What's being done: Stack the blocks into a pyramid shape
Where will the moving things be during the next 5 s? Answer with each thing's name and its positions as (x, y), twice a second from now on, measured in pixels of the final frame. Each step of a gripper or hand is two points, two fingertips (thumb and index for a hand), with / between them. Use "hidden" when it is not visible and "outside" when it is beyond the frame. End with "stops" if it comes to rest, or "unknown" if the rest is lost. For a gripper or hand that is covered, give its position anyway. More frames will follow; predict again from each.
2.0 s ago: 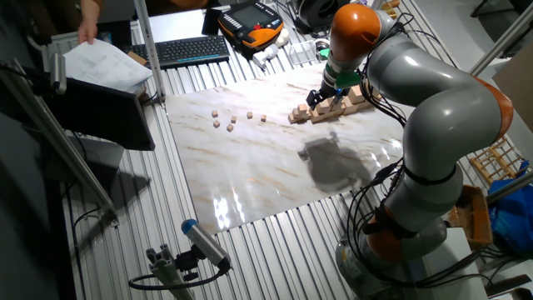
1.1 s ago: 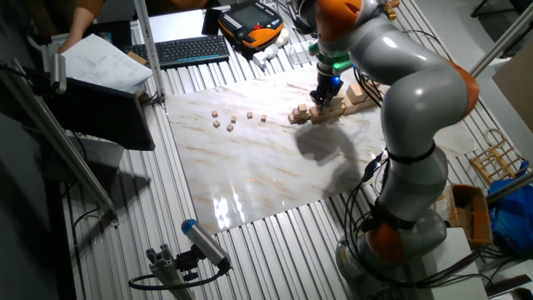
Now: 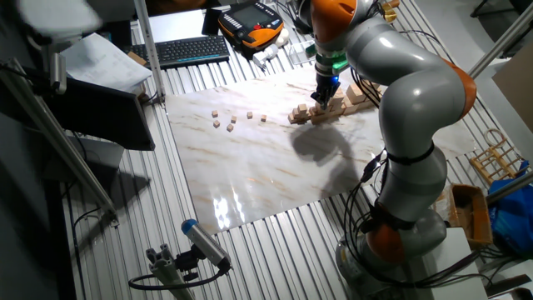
human hand: outside (60, 43)/(50, 52) (66, 47)/(58, 54) (67, 47)/(57, 52) (67, 42)/(57, 48) (68, 40)/(59, 46) (84, 29)/(74, 35) (108, 25)/(101, 31) (138, 24)/(136, 31) stops

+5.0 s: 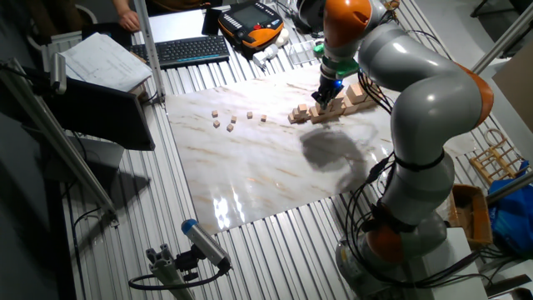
gripper: (322, 109)/(322, 109) (321, 109)/(321, 109) (316, 107)/(316, 107) (298, 111)/(298, 111) (285, 117)/(285, 117) (281, 118)/(281, 118) (281, 118)/(281, 118) (266, 113)/(266, 113) (251, 117)/(251, 117) (245, 117)/(245, 117) (243, 120)/(243, 120)

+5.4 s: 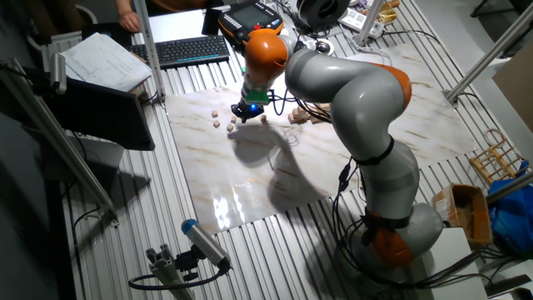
small wooden cube: (233, 119) (233, 119) (233, 119) (233, 119) (233, 119) (233, 119) (239, 119) (245, 119) stops
gripper: (243, 122)/(243, 122) (244, 123)/(244, 123) (243, 123)/(243, 123) (235, 122)/(235, 122) (224, 121)/(224, 121) (225, 119)/(225, 119) (232, 118)/(232, 118) (240, 116)/(240, 116) (241, 116)/(241, 116) (244, 111)/(244, 111) (249, 113)/(249, 113)

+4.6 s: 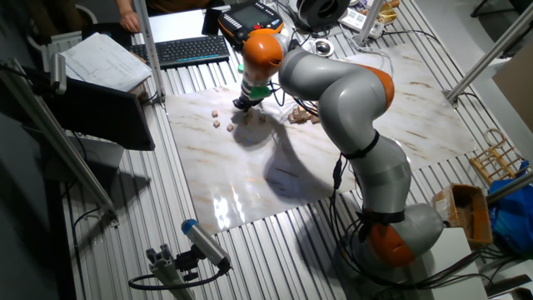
small wooden cube: (250, 115) (252, 118) (252, 120) (252, 120) (253, 120) (256, 119) (257, 119) (258, 119) stops
gripper: (244, 111)/(244, 111) (250, 115)/(250, 115) (244, 113)/(244, 113) (236, 115)/(236, 115) (241, 120)/(241, 120) (246, 118)/(246, 118) (241, 122)/(241, 122) (243, 123)/(243, 123) (246, 122)/(246, 122) (249, 119)/(249, 119) (251, 118)/(251, 118)

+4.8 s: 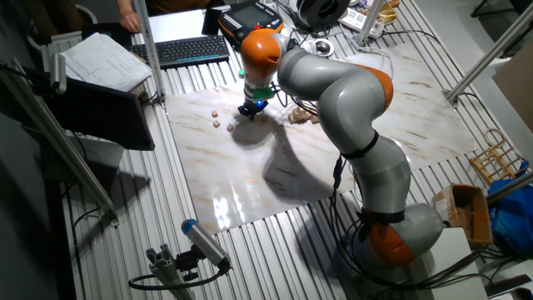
gripper: (250, 118)/(250, 118) (249, 117)/(249, 117) (241, 118)/(241, 118) (230, 122)/(232, 122) (227, 125)/(234, 125) (226, 126)/(233, 125) (225, 126)/(232, 124) (225, 127)/(231, 124) (225, 127)/(231, 124) stops

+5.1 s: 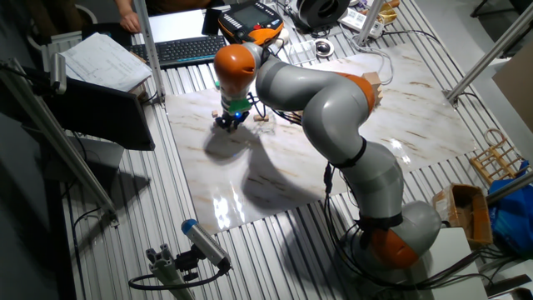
small wooden cube: (230, 127) (230, 127) (237, 121) (249, 117) (257, 113) stops
gripper: (228, 130)/(234, 128) (229, 130)/(233, 129) (234, 124)/(239, 123) (246, 119)/(251, 118) (253, 115)/(257, 114) stops

